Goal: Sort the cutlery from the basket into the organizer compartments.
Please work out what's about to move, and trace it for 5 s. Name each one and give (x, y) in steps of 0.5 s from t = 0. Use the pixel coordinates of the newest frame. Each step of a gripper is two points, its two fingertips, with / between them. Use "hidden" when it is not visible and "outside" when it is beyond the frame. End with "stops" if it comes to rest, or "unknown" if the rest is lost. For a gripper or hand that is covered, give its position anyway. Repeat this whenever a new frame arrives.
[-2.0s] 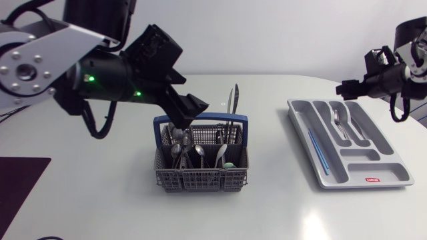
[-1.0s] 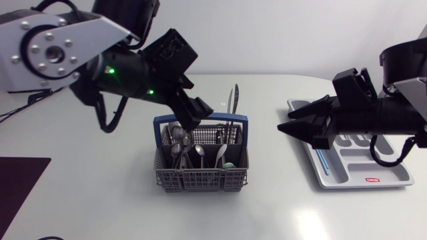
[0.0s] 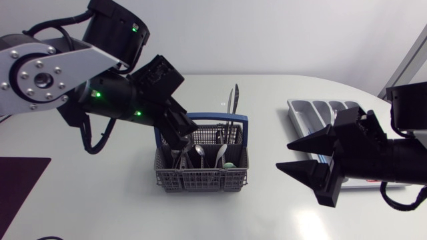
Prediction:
gray cutlery basket with blue handle: (201, 156) (201, 156) (201, 156) (201, 156) (201, 156) (201, 156) (200, 154) (200, 150) (199, 149) (200, 148) (204, 147)
large metal spoon: (183, 151) (183, 151) (183, 151) (183, 151) (183, 151) (183, 151) (183, 148) (182, 144) (182, 141) (183, 141) (187, 139)
green plastic spoon: (230, 171) (230, 171) (230, 171) (230, 171) (230, 171) (230, 171) (228, 169) (225, 166) stops
small metal spoon: (202, 159) (202, 159) (202, 159) (202, 159) (202, 159) (202, 159) (200, 157) (198, 153) (197, 151) stops
robot's left gripper: (185, 121)/(197, 137) (172, 117)/(182, 138) (162, 151)/(165, 173) (183, 152)/(185, 172) (175, 167)/(176, 183) (172, 173)/(172, 184) (169, 160)/(170, 168) (174, 145)/(176, 160) (180, 141)/(187, 154) (189, 134)/(198, 145) (189, 131)/(200, 141)
robot's right gripper: (275, 168)/(287, 148) (273, 178)/(284, 156) (271, 180)/(282, 159) (267, 182)/(278, 163) (267, 185)/(279, 166) (267, 185)/(279, 166) (267, 185)/(278, 166) (266, 187)/(277, 167) stops

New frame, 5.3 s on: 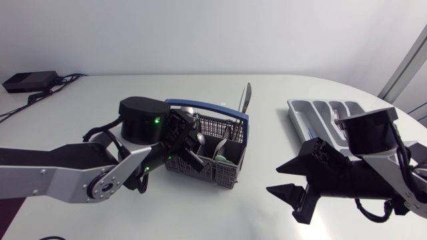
large metal spoon: (189, 137) (177, 134) (165, 120) (187, 119) (207, 118) (216, 121) (219, 123) (231, 124) (286, 115) (331, 100) (331, 106)
robot's left gripper: (192, 130)/(202, 140) (185, 137)/(185, 137) (173, 121)/(173, 121) (192, 118)/(192, 118) (209, 127)/(209, 127) (217, 128)/(217, 128) (221, 129)/(221, 129) (214, 102)/(212, 115) (189, 74)/(201, 87) (188, 86)/(208, 109) (189, 94)/(209, 120)
robot's right gripper: (266, 192)/(277, 172) (264, 192)/(275, 172) (262, 193)/(273, 172) (254, 174)/(263, 150) (236, 165)/(239, 138) (225, 162)/(228, 142) (216, 156)/(217, 149) (220, 158)/(220, 158) (290, 132)/(290, 131) (333, 116)/(333, 116) (336, 108)/(336, 108)

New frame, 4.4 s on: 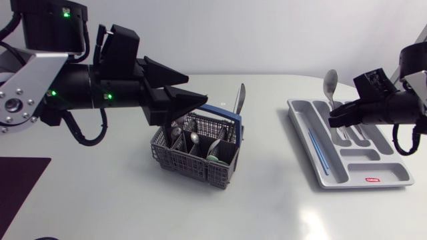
large metal spoon: (332, 99) (331, 105) (330, 111) (327, 116) (326, 120) stops
robot's left gripper: (190, 85)/(209, 107) (189, 92)/(209, 118) (189, 98)/(208, 124) (190, 101)/(209, 128) (189, 103)/(209, 130) (200, 123)/(212, 157) (205, 152)/(203, 185) (211, 147)/(208, 172) (211, 155)/(209, 169) (213, 159)/(212, 164) (211, 160)/(211, 160)
robot's right gripper: (329, 115)/(329, 115) (337, 109)/(337, 109) (333, 122)/(333, 122) (330, 126)/(332, 126) (323, 119)/(337, 117) (313, 109)/(335, 103) (288, 161)/(306, 146) (285, 173)/(303, 156) (284, 177)/(301, 159) stops

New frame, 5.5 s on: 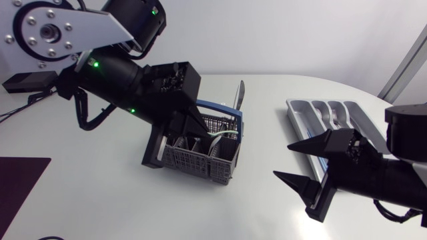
green plastic spoon: (222, 133) (224, 152) (234, 181) (244, 187) (246, 195) (253, 197) (282, 177) (315, 167) (351, 165) (380, 164) (381, 166)
robot's left gripper: (208, 143)/(208, 143) (208, 164)/(208, 164) (209, 196)/(209, 196) (214, 202)/(214, 202) (216, 204)/(216, 204) (224, 188)/(216, 200) (225, 115)/(214, 159) (214, 101)/(212, 142) (198, 108)/(200, 145) (197, 111)/(199, 148) (199, 113)/(201, 150)
robot's right gripper: (272, 175)/(288, 149) (247, 196)/(253, 156) (245, 195)/(241, 163) (240, 201)/(231, 176) (234, 206)/(229, 197) (238, 209)/(237, 208) (267, 184)/(267, 184) (311, 160)/(311, 160) (357, 165)/(357, 165) (371, 162)/(371, 162) (373, 166)/(373, 166)

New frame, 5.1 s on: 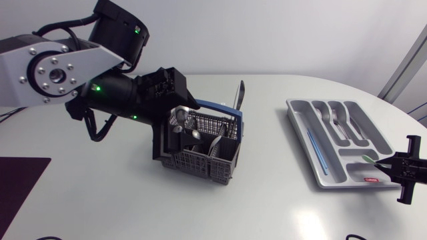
green plastic spoon: (381, 166) (376, 173) (373, 177) (373, 177) (373, 177) hidden hidden (373, 177) stops
small metal spoon: (195, 144) (195, 144) (195, 144) (195, 144) (195, 144) (195, 144) (196, 144) (197, 142) (200, 136) (193, 129) (185, 117)
white plastic spoon: (213, 148) (213, 148) (213, 148) (213, 148) (213, 148) (213, 148) (213, 148) (211, 147) (215, 138) (223, 138) (223, 139)
robot's left gripper: (199, 113)/(201, 150) (198, 114)/(201, 150) (195, 118)/(196, 153) (190, 122)/(189, 154) (191, 128)/(202, 145) (185, 132)/(196, 139) (191, 141)/(202, 146) (198, 139)/(202, 140) (201, 137)/(201, 137) (195, 128)/(195, 128) (186, 122)/(186, 122)
robot's right gripper: (374, 168)/(374, 165) (376, 169)/(378, 160) (368, 153)/(380, 132) (323, 178)/(337, 156) (313, 186)/(328, 163) (313, 189)/(329, 165) (311, 191)/(327, 167) (309, 193)/(325, 168) (308, 195)/(323, 169) (307, 196)/(321, 170) (305, 194)/(320, 167)

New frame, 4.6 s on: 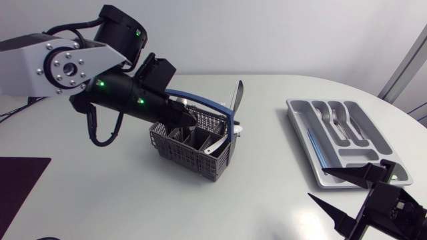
small metal spoon: (191, 128) (183, 114) (216, 125) (254, 149) (261, 155) (270, 156) (300, 154) (348, 156) (360, 163) (373, 171) (375, 176)
robot's left gripper: (194, 128)/(194, 128) (186, 115)/(186, 115) (218, 130)/(218, 130) (255, 155)/(255, 155) (266, 165)/(266, 165) (264, 160)/(264, 161) (222, 98)/(237, 118) (210, 105)/(227, 128) (208, 106)/(225, 130) (206, 106)/(222, 132) (198, 113)/(213, 140)
robot's right gripper: (306, 196)/(321, 171) (306, 190)/(321, 163) (301, 170)/(310, 141) (273, 182)/(273, 155) (262, 168)/(262, 155) (260, 167)/(260, 166) (295, 157)/(295, 157) (348, 163)/(348, 163) (377, 160)/(377, 160) (380, 169)/(381, 167) (381, 168)/(387, 155)

